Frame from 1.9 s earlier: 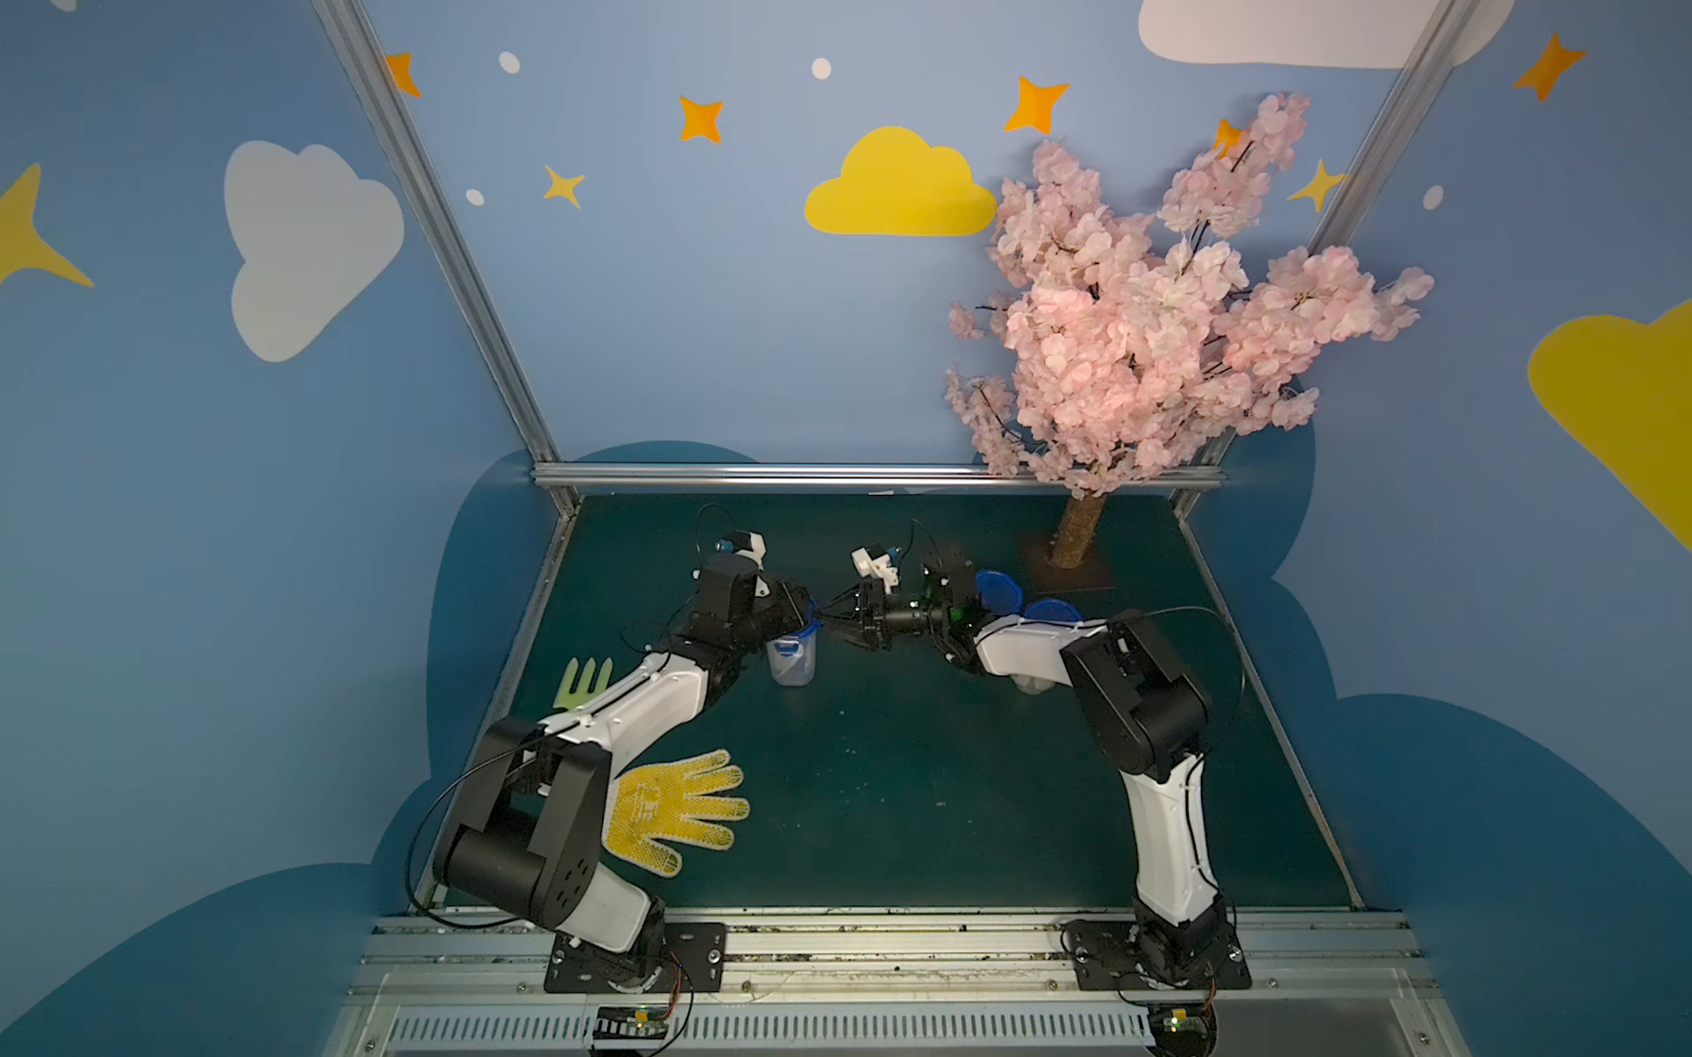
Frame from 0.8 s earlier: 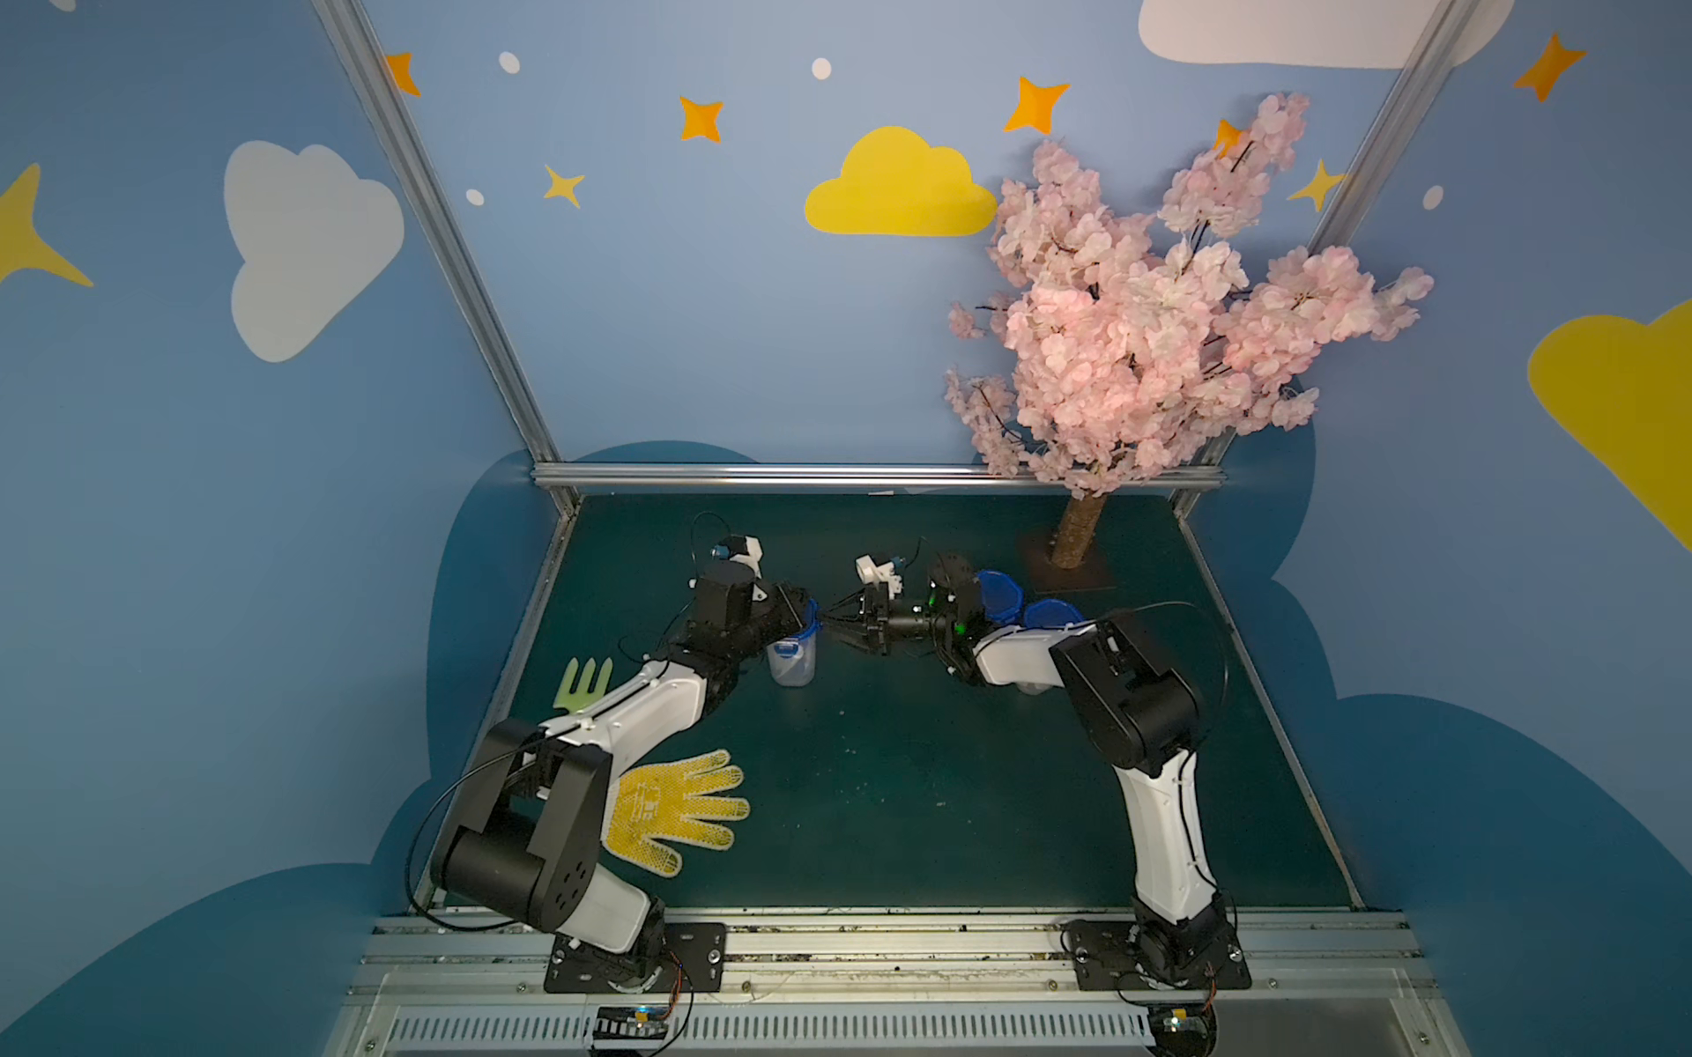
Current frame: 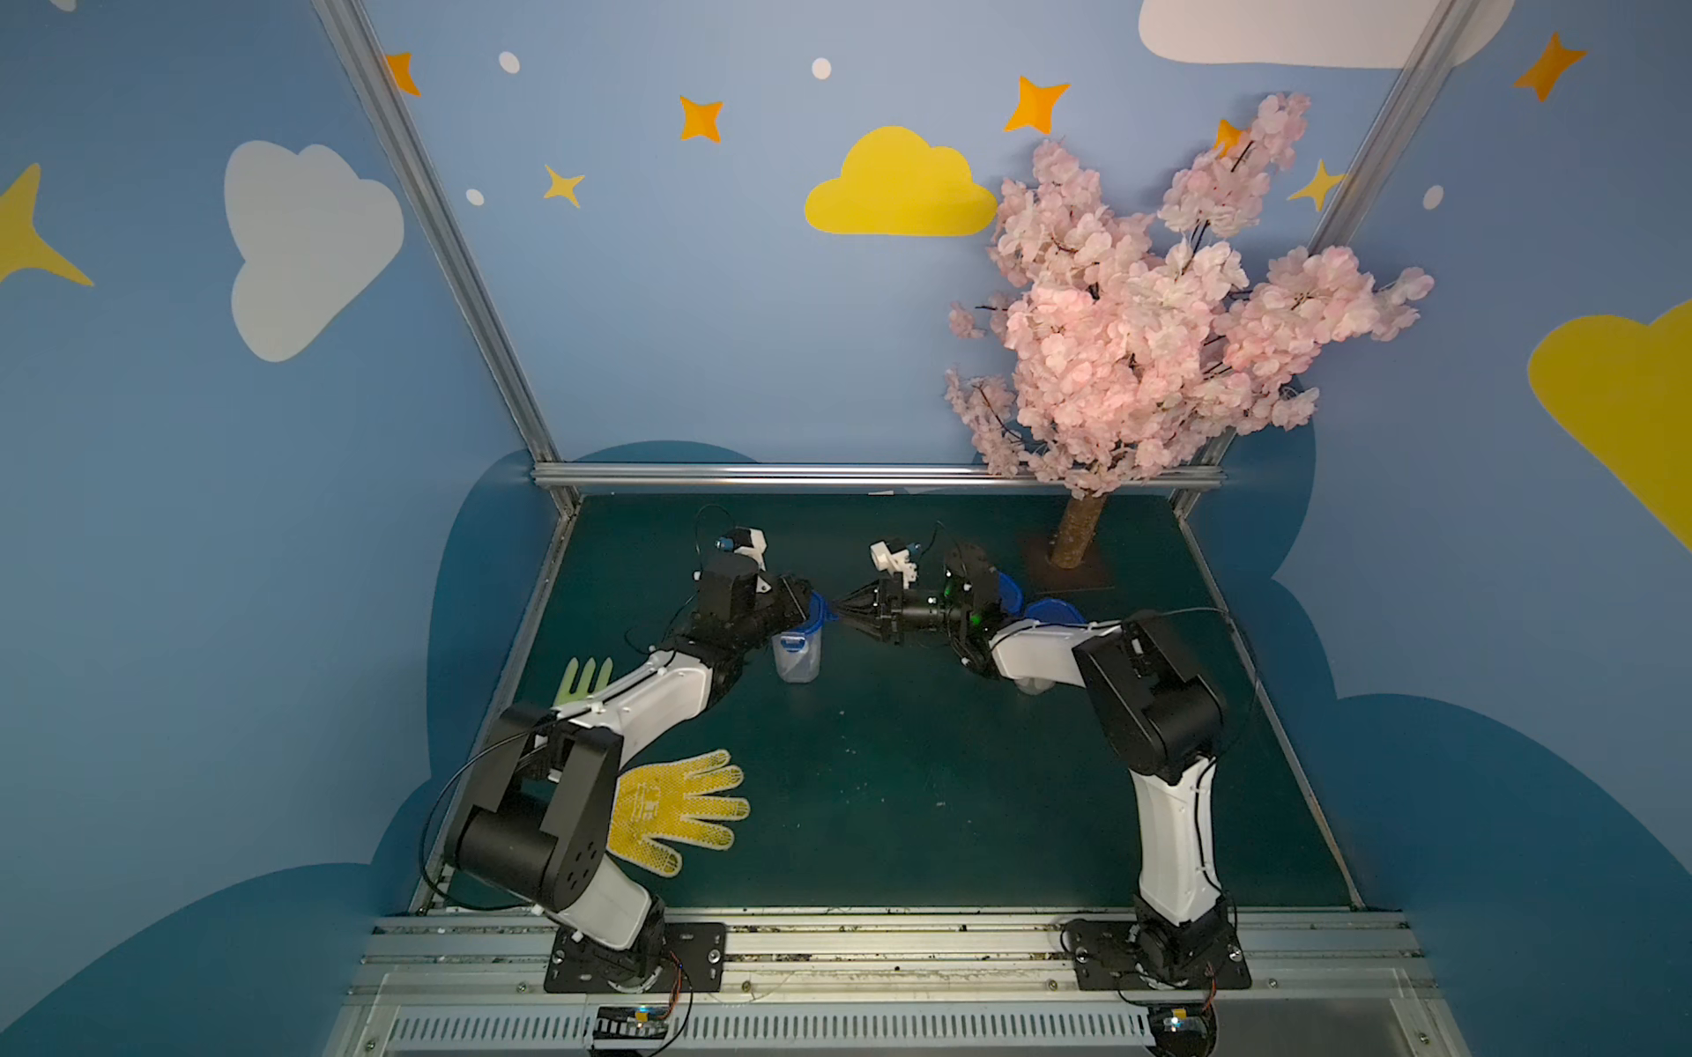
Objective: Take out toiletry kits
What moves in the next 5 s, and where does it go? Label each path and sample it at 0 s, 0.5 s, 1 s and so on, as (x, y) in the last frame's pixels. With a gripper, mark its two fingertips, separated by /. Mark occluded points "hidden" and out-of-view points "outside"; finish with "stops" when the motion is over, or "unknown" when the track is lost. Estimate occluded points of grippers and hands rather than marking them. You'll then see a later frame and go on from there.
left gripper: (809, 618)/(809, 587) (812, 618)/(809, 587) (809, 634)/(807, 600) (794, 649)/(791, 614) (783, 665)/(779, 629) (772, 681)/(767, 644) (746, 676)/(741, 643) (757, 682)/(754, 646) (766, 659)/(763, 626) (746, 659)/(741, 627) (746, 649)/(738, 617)
right gripper: (841, 618)/(838, 608) (817, 595)/(814, 584) (837, 573)/(834, 564) (842, 582)/(839, 574) (839, 596)/(836, 588) (836, 610)/(833, 602) (842, 624)/(839, 616) (845, 616)/(843, 608) (844, 619)/(841, 611) (840, 627)/(838, 619) (830, 626)/(826, 618)

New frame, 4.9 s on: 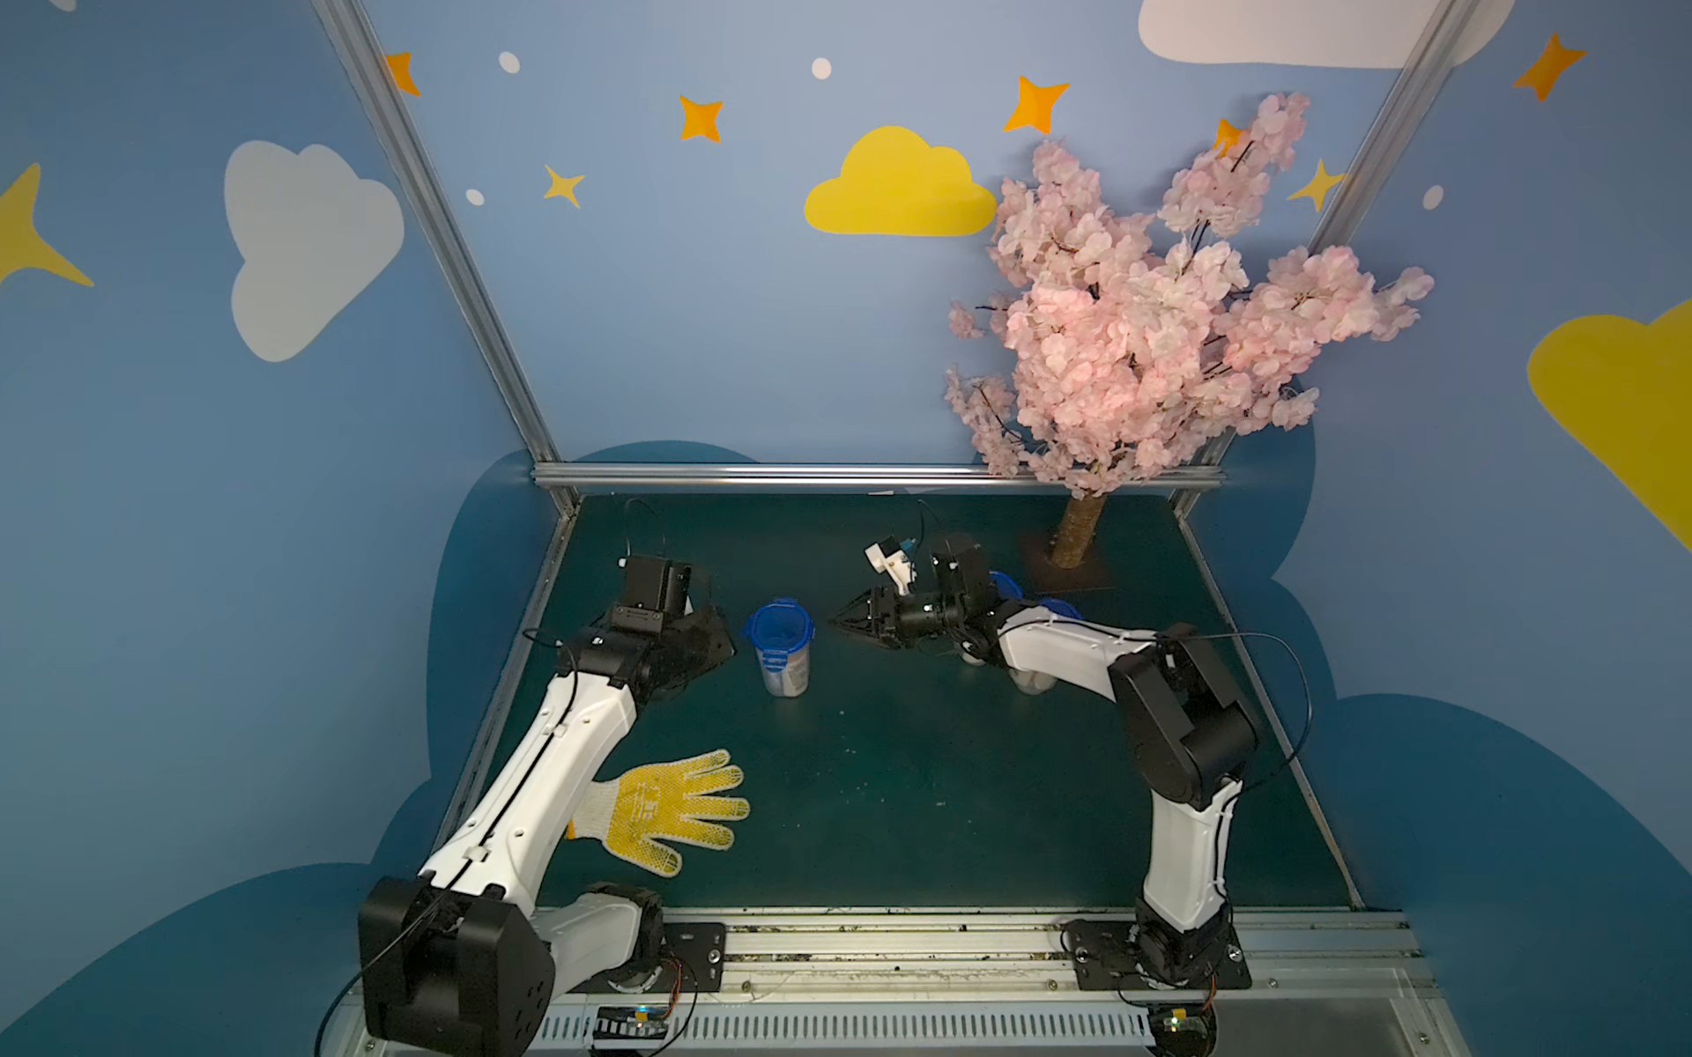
left gripper: (735, 653)/(727, 621) (788, 634)/(783, 602) (791, 632)/(785, 600) (791, 632)/(787, 600) (791, 632)/(788, 600) (791, 633)/(788, 601) (791, 639)/(788, 605) (793, 647)/(791, 616) stops

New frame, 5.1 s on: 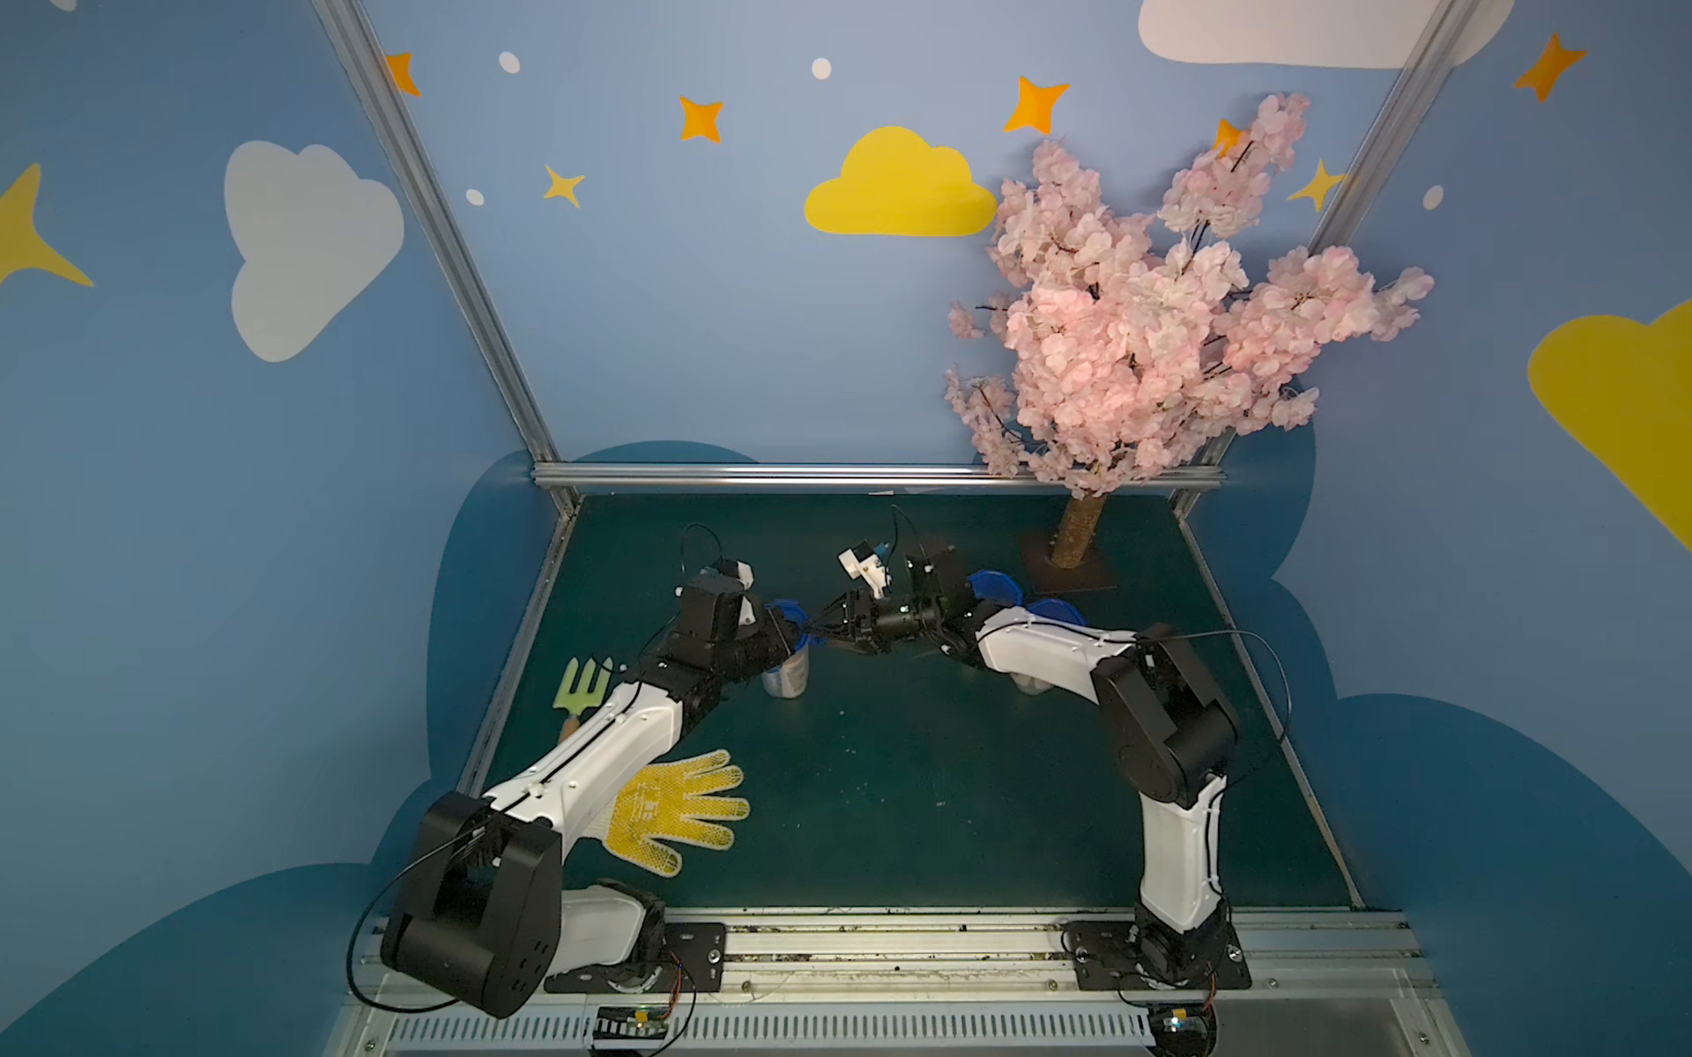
blue snap lid: (785, 624) (780, 626) (777, 626) (772, 625) (777, 622) (855, 646) (951, 708) (984, 756) stops
left gripper: (791, 653)/(788, 621) (788, 655)/(785, 624) (783, 661)/(777, 626) (764, 671)/(757, 636) (752, 675)/(744, 641) (762, 664)/(751, 630) (772, 652)/(758, 619) (777, 647)/(761, 616) (772, 642)/(759, 610) (769, 639)/(759, 610) (783, 646)/(777, 623)
right gripper: (806, 634)/(804, 626) (809, 637)/(806, 629) (804, 637)/(801, 629) (802, 625)/(799, 617) (804, 617)/(801, 609) (867, 644)/(864, 633) (953, 712)/(947, 701) (962, 766)/(941, 753) (923, 756)/(907, 737) (939, 748)/(920, 724) (909, 734)/(900, 701)

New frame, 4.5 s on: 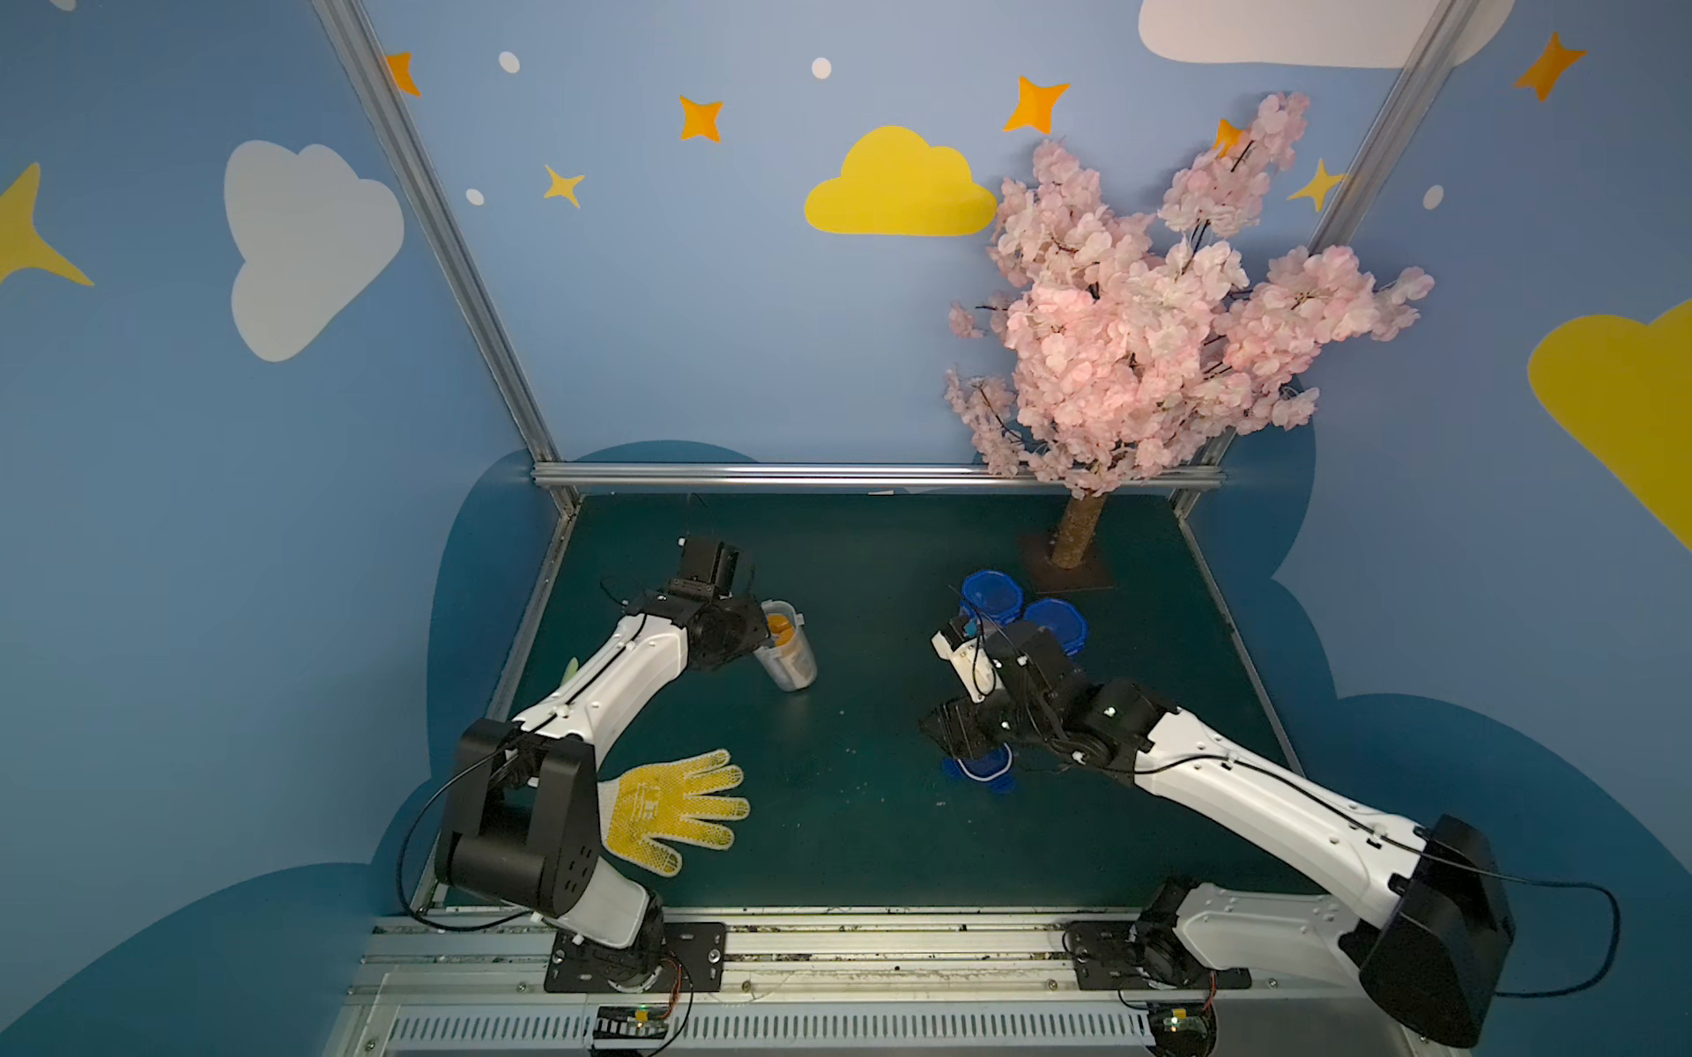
clear plastic container: (783, 647) (801, 650) (820, 653) (836, 655) (836, 653) (836, 650) (831, 644) (830, 649) (840, 670) (858, 688) (876, 706)
white bottle with orange cap: (785, 642) (807, 648) (829, 653) (846, 658) (845, 658) (844, 658) hidden hidden hidden hidden hidden
white bottle with orange cap: (791, 655) (809, 661) (828, 667) (843, 671) (842, 669) (841, 666) hidden hidden hidden hidden (896, 724)
left gripper: (769, 639)/(759, 610) (783, 646)/(777, 623) (796, 653)/(795, 635) (806, 658)/(809, 645) (805, 657)/(808, 643) (804, 656)/(807, 642) (798, 651)/(800, 638) (794, 657)/(798, 633) (787, 671)/(796, 632) (765, 670)/(783, 632) (744, 669)/(769, 632)
right gripper: (939, 748)/(920, 724) (909, 734)/(900, 701) (880, 720)/(880, 679) (855, 708)/(864, 660) (850, 708)/(862, 657) (844, 708)/(860, 653) (836, 701)/(853, 648) (833, 701)/(854, 652) (843, 715)/(869, 669) (857, 724)/(887, 682) (870, 733)/(905, 695)

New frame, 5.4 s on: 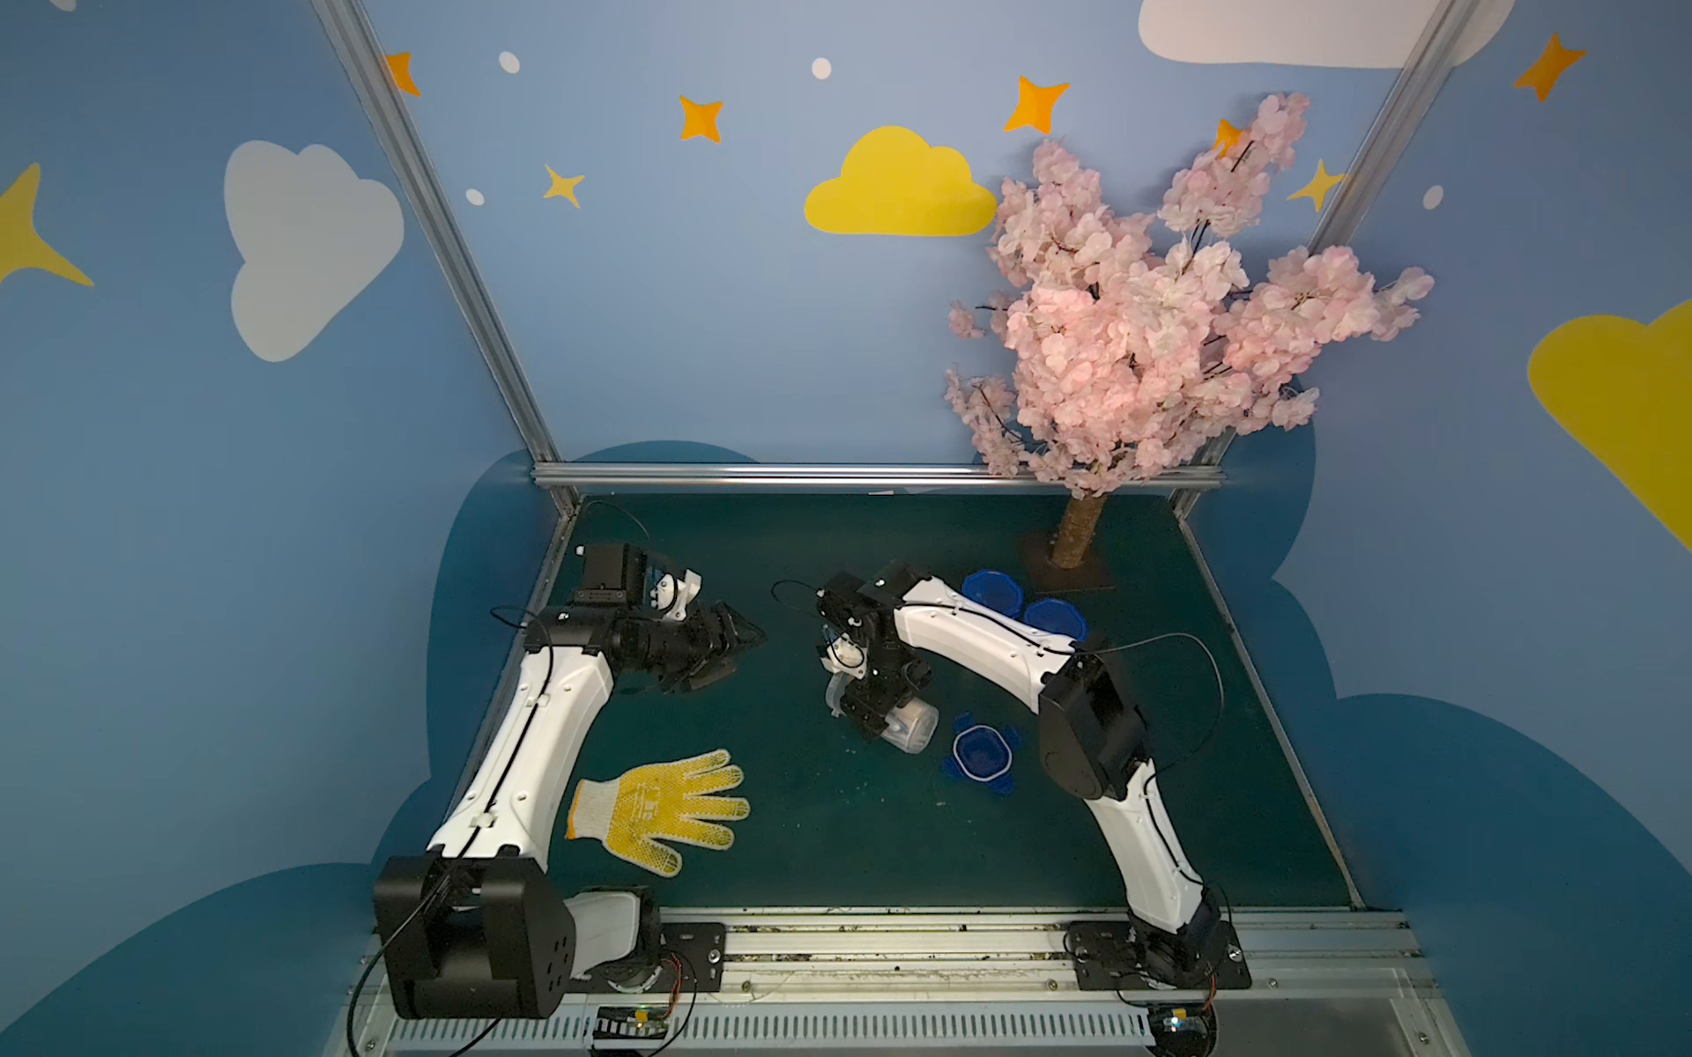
clear plastic container: (883, 711) (894, 719) (920, 748) (917, 674) (906, 618) (895, 600) stops
white bottle with orange cap: hidden (856, 687) (825, 669) stops
white bottle with orange cap: (894, 719) (864, 706) (849, 716) stops
left gripper: (735, 669)/(764, 632) (735, 671)/(764, 634) (732, 674)/(764, 634) (724, 669)/(764, 624) (718, 663)/(764, 616) (721, 656)/(768, 614) (734, 647)/(778, 614) (758, 634)/(792, 609) (790, 630)/(816, 609) stops
right gripper: (870, 735)/(912, 695) (878, 745)/(917, 703) (901, 777)/(939, 732) (898, 698)/(935, 661) (889, 638)/(927, 609) (878, 617)/(917, 591) (877, 603)/(917, 582) (886, 582)/(925, 567) (939, 587)/(974, 575) (969, 614)/(1011, 604) (965, 604)/(1008, 595)

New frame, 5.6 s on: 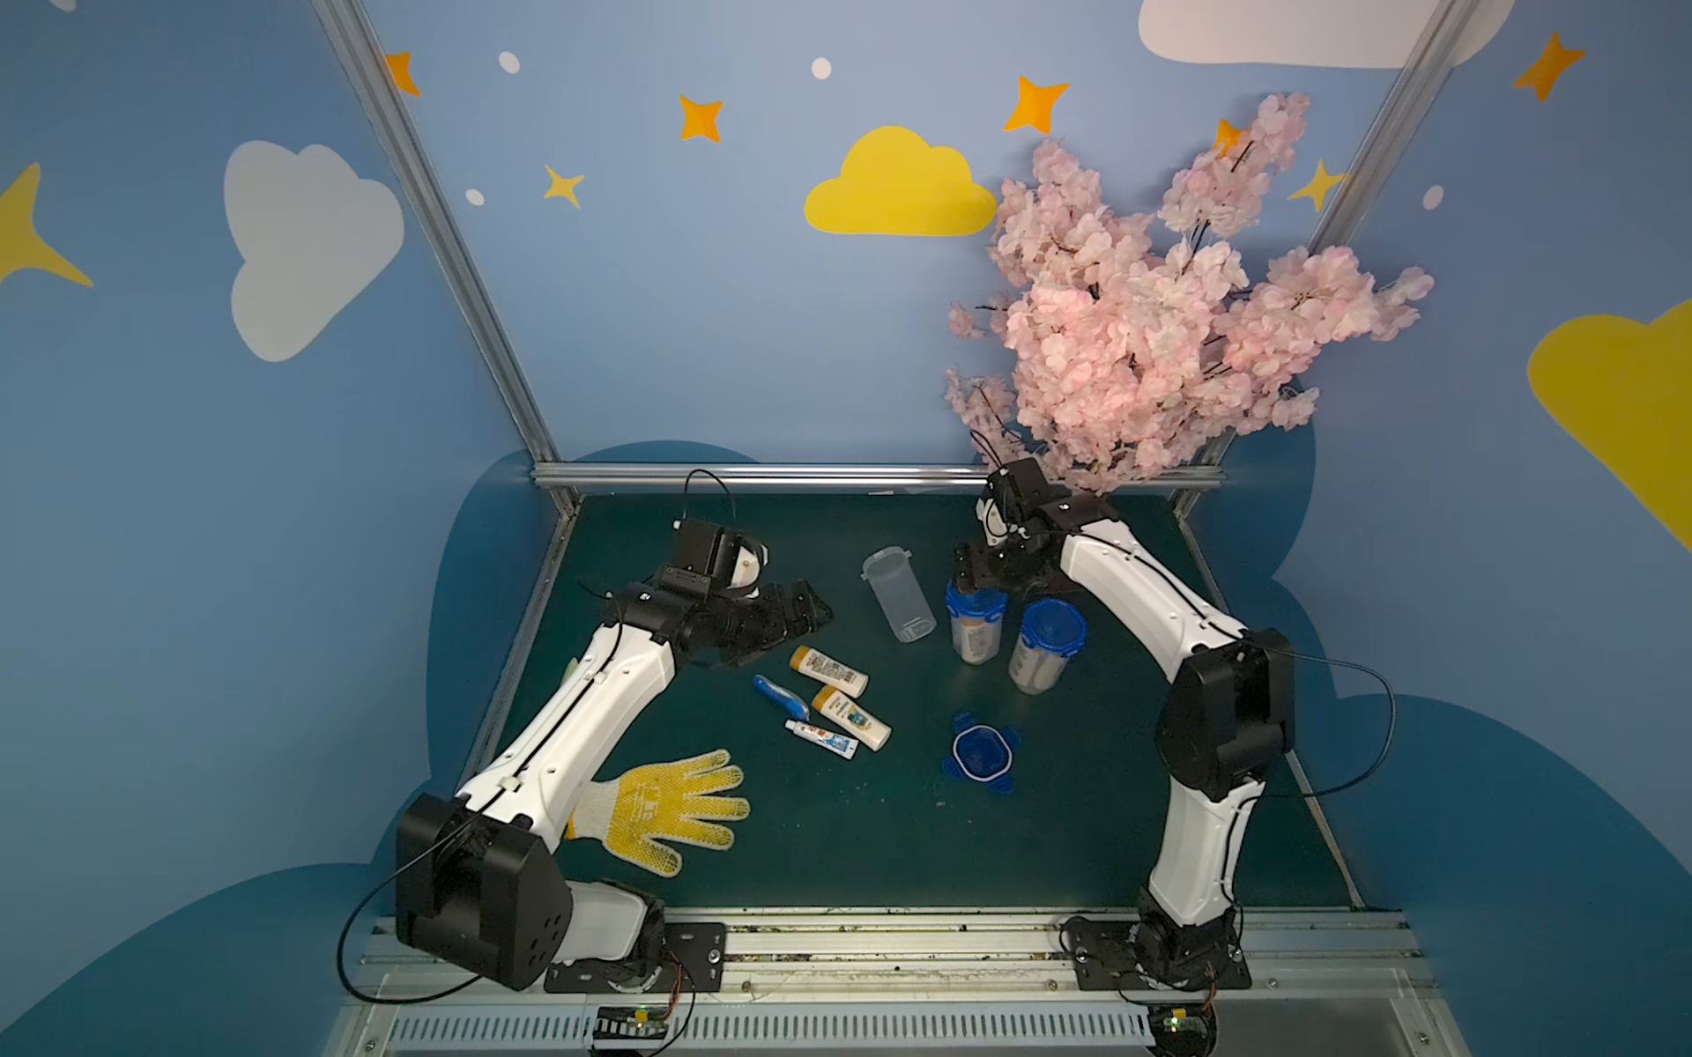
left gripper: (804, 632)/(830, 613) (806, 632)/(832, 613) (815, 637)/(841, 618) (816, 637)/(843, 618) (817, 637)/(843, 618) (847, 631)/(874, 615) (886, 619)/(911, 604) (955, 613)/(977, 594) (998, 618)/(1019, 592) (1014, 626)/(1035, 592) (1030, 634)/(1051, 592)
right gripper: (960, 592)/(1005, 584) (971, 592)/(1016, 586) (969, 592)/(1019, 587) (962, 594)/(1010, 589) (944, 595)/(997, 592) (972, 598)/(1016, 594) (985, 598)/(1018, 590) (1010, 596)/(1026, 572) (1039, 599)/(1046, 565) (1062, 606)/(1067, 570) (1085, 613)/(1089, 574)

